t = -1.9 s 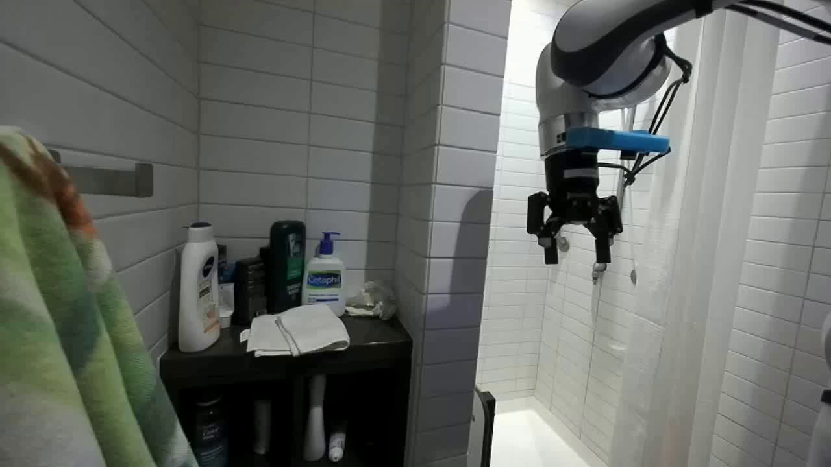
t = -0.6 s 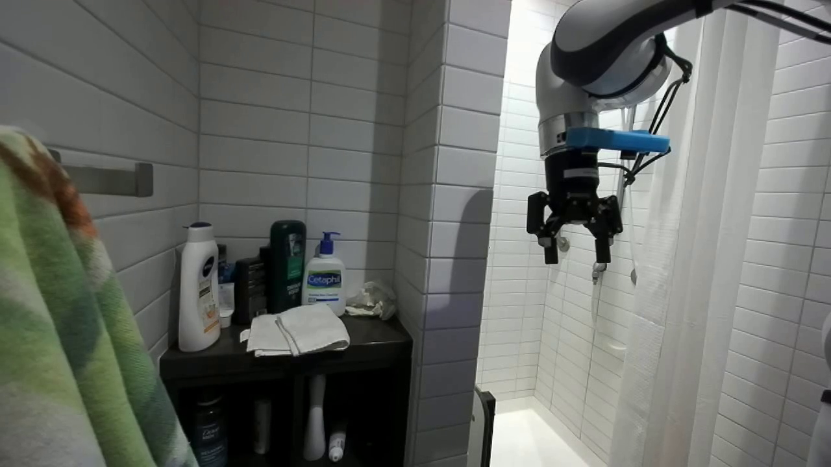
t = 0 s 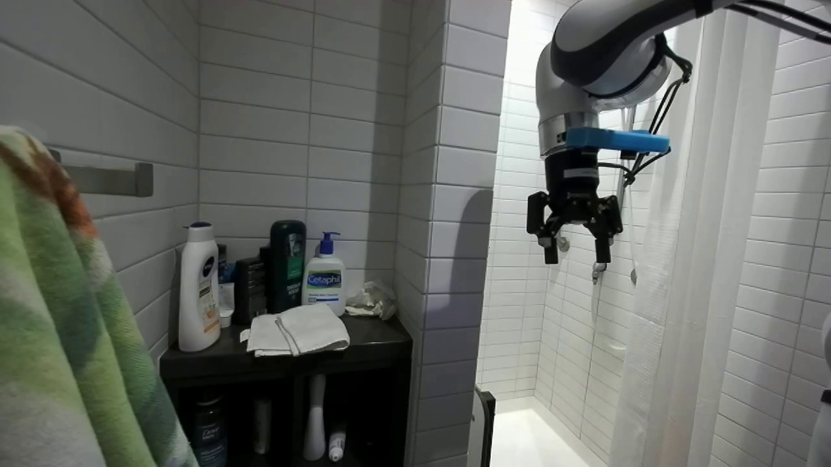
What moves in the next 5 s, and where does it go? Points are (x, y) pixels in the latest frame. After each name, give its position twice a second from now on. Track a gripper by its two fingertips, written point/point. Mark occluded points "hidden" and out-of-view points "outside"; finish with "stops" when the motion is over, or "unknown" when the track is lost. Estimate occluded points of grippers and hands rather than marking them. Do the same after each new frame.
gripper: (603, 263)/(555, 264) (603, 263)/(555, 264) (603, 263)/(555, 264) (595, 273)/(544, 267) (576, 302)/(525, 294) (558, 319)/(507, 320) (523, 295)/(472, 294) (464, 276)/(406, 275) (415, 285)/(358, 289) (377, 287)/(320, 293) (377, 293)/(319, 299)

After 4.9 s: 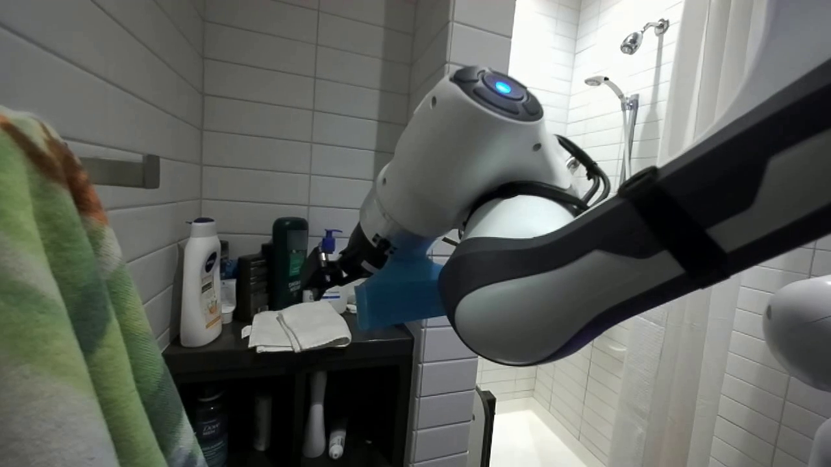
gripper: (376, 289)/(318, 295) (407, 339)/(349, 350) (414, 351)/(358, 351) (389, 352)/(332, 344) (359, 348)/(302, 336) (326, 355)/(270, 341) (324, 356)/(268, 343) (327, 341)/(273, 341) (322, 310)/(273, 318) (303, 297)/(254, 304) (300, 295)/(251, 302)

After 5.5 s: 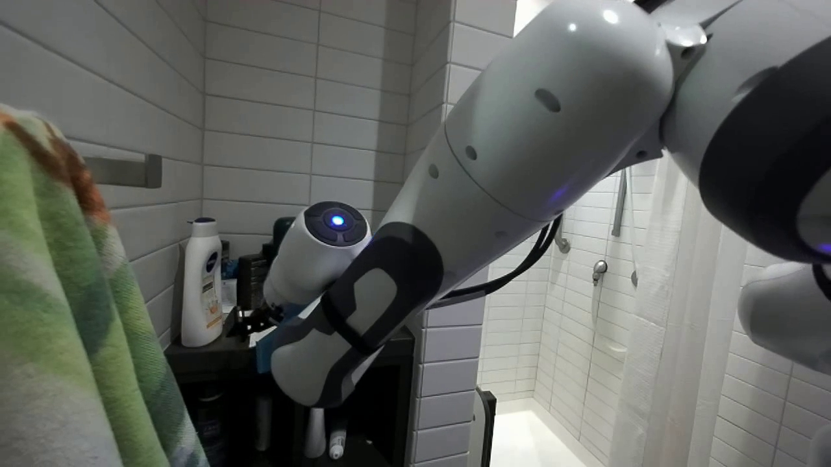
white cloth: (297, 328) (297, 328) (293, 329) (285, 331) (286, 330) (290, 327) (310, 326) (324, 329) stops
gripper: (296, 327)/(245, 336) (304, 331)/(255, 334) (299, 336)/(259, 338) (285, 335)/(274, 336) (282, 330)/(282, 330) (312, 296)/(312, 296) (366, 277)/(366, 277) (388, 288)/(384, 288) (395, 291)/(379, 295) (396, 292)/(377, 296) (394, 302)/(353, 310)

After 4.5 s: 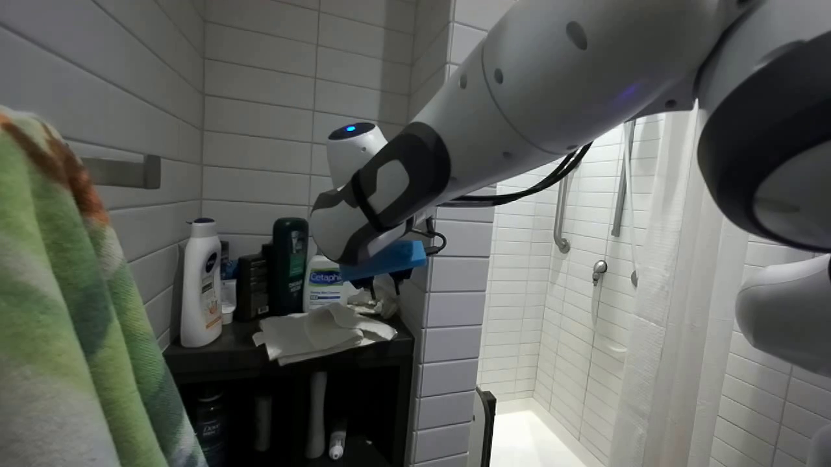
white cloth: (322, 332) (322, 332) (322, 332) (322, 332) (322, 332) (322, 332) (321, 332) (321, 332) (325, 331) (335, 327) (344, 325)
gripper: (397, 292)/(376, 296) (393, 303)/(351, 311) (369, 322)/(324, 320) (347, 333)/(302, 322) (331, 319)/(287, 307) (325, 333)/(280, 323) (315, 329)/(279, 322) (304, 314)/(295, 312) (322, 300)/(321, 300) (358, 286)/(357, 286) (386, 291)/(381, 293)

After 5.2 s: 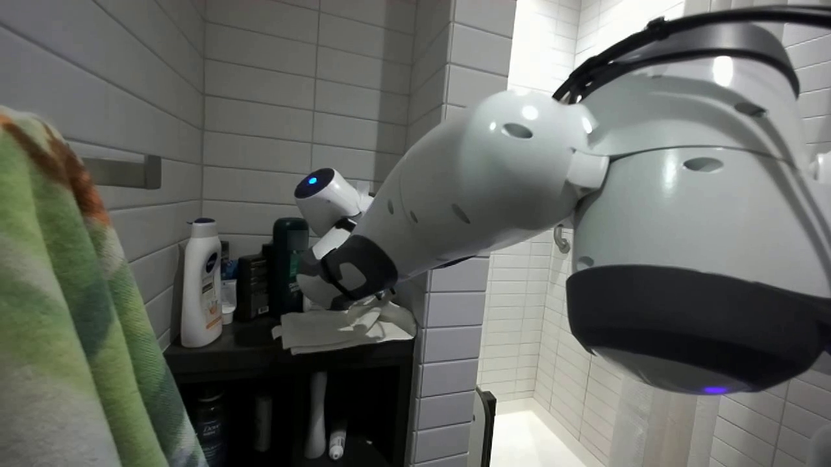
gripper: (393, 291)/(381, 296) (394, 291)/(380, 297) (395, 290)/(372, 300) (386, 297)/(349, 310) (379, 307)/(339, 320) (371, 314)/(331, 327) (360, 315)/(317, 325) (348, 338)/(302, 342) (338, 341)/(292, 340) (330, 334)/(284, 330) (327, 337)/(283, 333)

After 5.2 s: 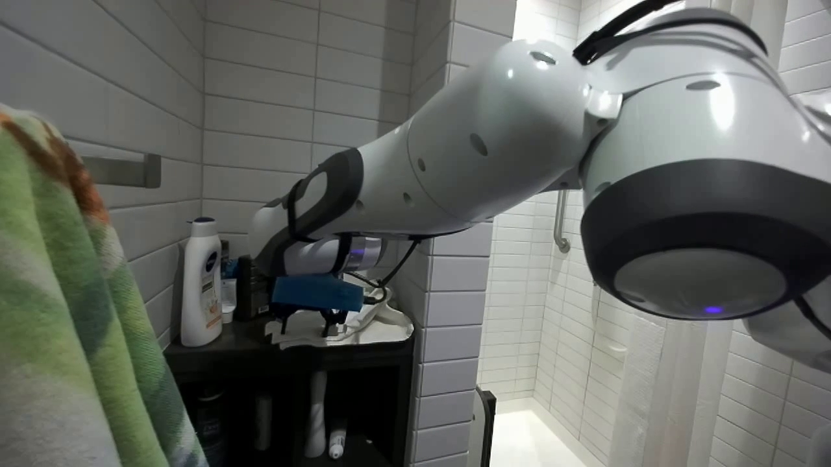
white cloth: (340, 324) (330, 325) (319, 326) (307, 329) (309, 330) (314, 328) stops
gripper: (324, 336)/(286, 332) (314, 333)/(299, 332) (295, 337)/(290, 336) (279, 341)/(274, 340) (286, 342)/(262, 339) (302, 339)/(256, 334) (305, 336)/(258, 331) (309, 324)/(263, 317) (315, 307)/(270, 303) (333, 294)/(290, 294) (350, 278)/(308, 280)

